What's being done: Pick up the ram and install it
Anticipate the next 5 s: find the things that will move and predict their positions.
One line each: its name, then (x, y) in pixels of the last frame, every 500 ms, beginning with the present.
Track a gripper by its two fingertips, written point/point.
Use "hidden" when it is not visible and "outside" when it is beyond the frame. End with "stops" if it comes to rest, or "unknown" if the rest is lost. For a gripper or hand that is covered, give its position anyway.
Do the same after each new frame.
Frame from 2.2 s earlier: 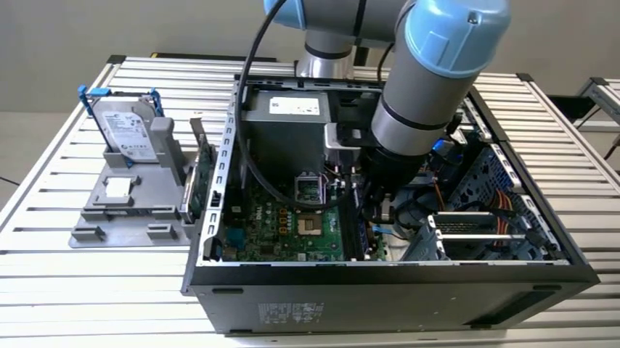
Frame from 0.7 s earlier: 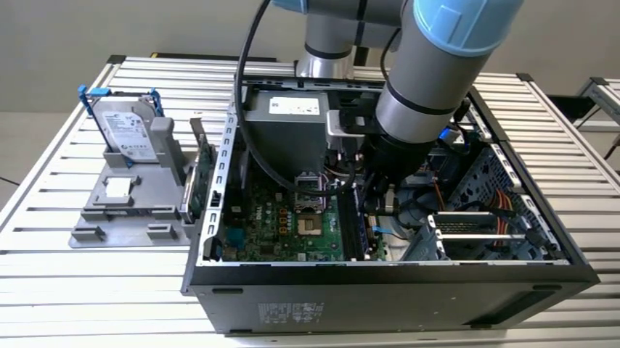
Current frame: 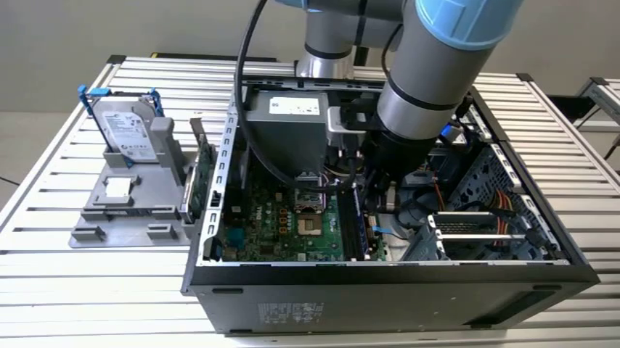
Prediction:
gripper: (365, 208)/(365, 208) (366, 204)/(366, 204) (367, 203)/(367, 203) (368, 200)/(368, 200) (369, 197)/(369, 197) (370, 194)/(370, 194) (370, 192)/(370, 192) (370, 192)/(370, 192) (371, 189)/(371, 189) stops

